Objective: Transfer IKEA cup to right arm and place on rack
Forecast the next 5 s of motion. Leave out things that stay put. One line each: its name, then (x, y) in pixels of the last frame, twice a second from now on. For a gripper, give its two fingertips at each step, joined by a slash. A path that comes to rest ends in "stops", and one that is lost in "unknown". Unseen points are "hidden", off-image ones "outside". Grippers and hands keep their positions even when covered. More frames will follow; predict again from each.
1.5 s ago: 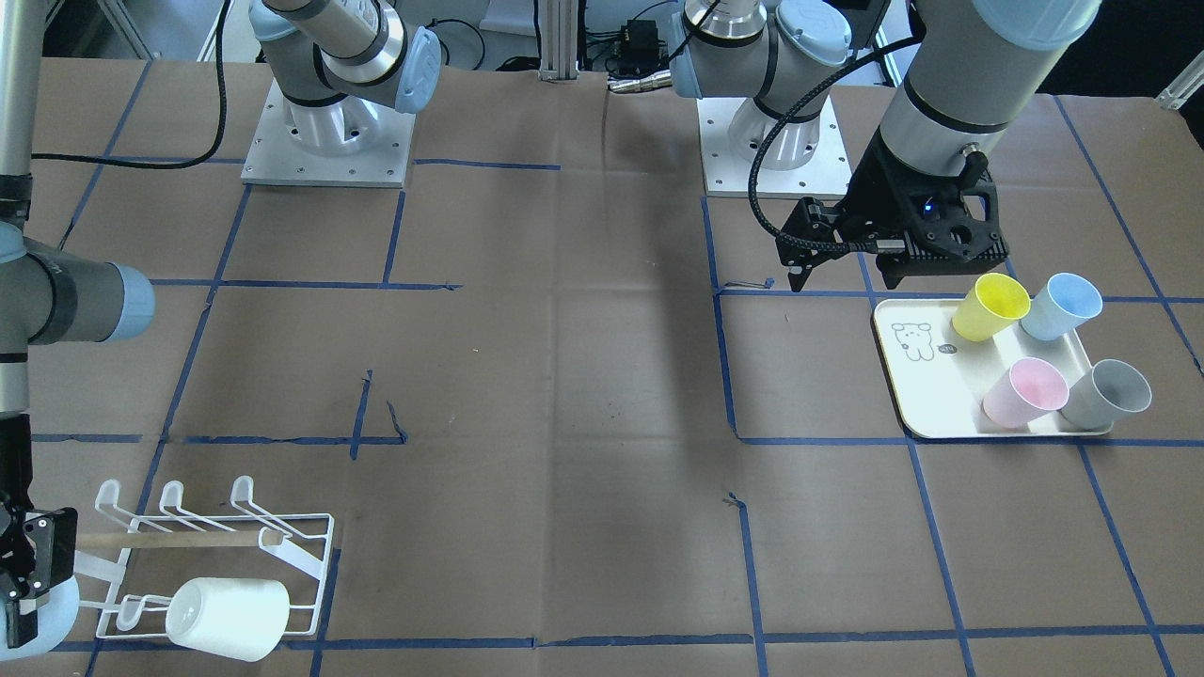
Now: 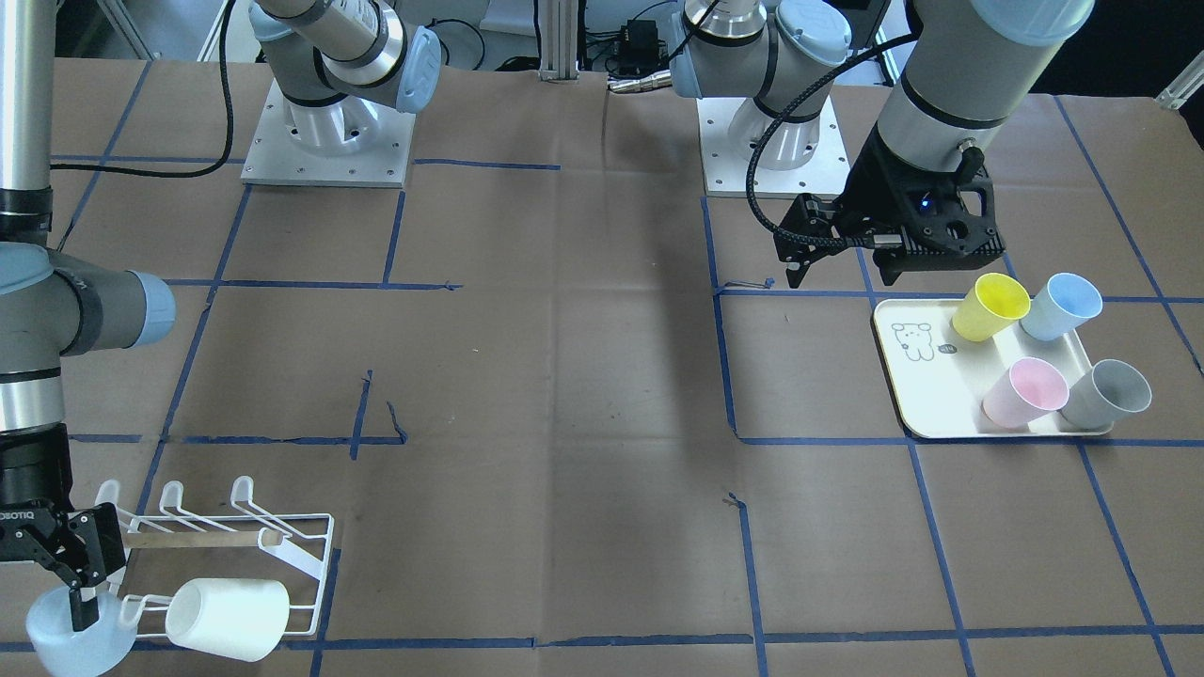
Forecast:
robot's right gripper: (79, 623)/outside (24, 603)/outside (43, 522)/outside (159, 462)/(50, 479) (251, 414)/(148, 430) (297, 336)/(197, 345) (311, 249)/(206, 258) (325, 226)/(219, 234) (334, 202)/(234, 207) (342, 196)/(244, 201) (346, 194)/(250, 200)

